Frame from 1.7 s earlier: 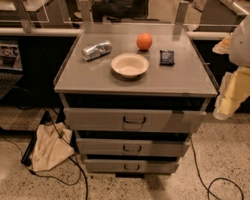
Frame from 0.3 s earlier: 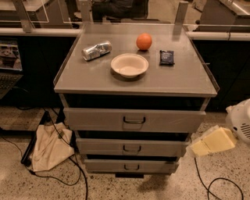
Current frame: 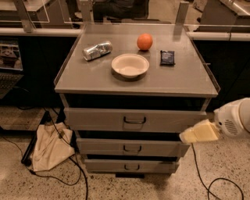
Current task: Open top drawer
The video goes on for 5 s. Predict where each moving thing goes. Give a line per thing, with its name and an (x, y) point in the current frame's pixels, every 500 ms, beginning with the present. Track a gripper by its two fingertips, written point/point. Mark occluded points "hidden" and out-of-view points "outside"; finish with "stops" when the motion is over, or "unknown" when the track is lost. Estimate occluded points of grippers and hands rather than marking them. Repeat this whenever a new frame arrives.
white gripper with yellow fingers: (184, 141)/(181, 136) (192, 133)/(188, 127) (199, 125)/(196, 119) (190, 132)/(188, 126) (186, 133)/(185, 126) (186, 129)/(185, 122) (183, 122)/(182, 116) (176, 114)/(175, 108) (174, 111)/(173, 104) (175, 110)/(175, 103) (174, 111)/(174, 105)

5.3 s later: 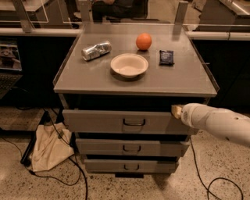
gray drawer with black handle: (134, 121) (135, 122) (135, 123) (135, 123) (135, 125) (135, 127) (135, 130) (135, 132) stops
white gripper with yellow fingers: (173, 114)/(172, 107) (175, 115)/(174, 109) (174, 116)/(174, 109) (173, 116)/(173, 109) (174, 119)/(173, 113) (175, 124)/(174, 117) (176, 129)/(175, 122) (177, 131)/(176, 125) (174, 128)/(173, 122) (171, 129)/(170, 123) (172, 134)/(171, 128)

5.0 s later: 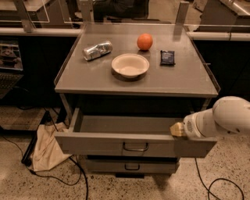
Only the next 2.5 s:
gray drawer with black handle: (135, 134) (135, 138) (135, 143) stops
white gripper with yellow fingers: (172, 134)/(171, 128) (176, 143)/(174, 137) (180, 150)/(179, 144) (187, 136)/(187, 129) (191, 132)/(190, 125) (191, 132)/(191, 125)

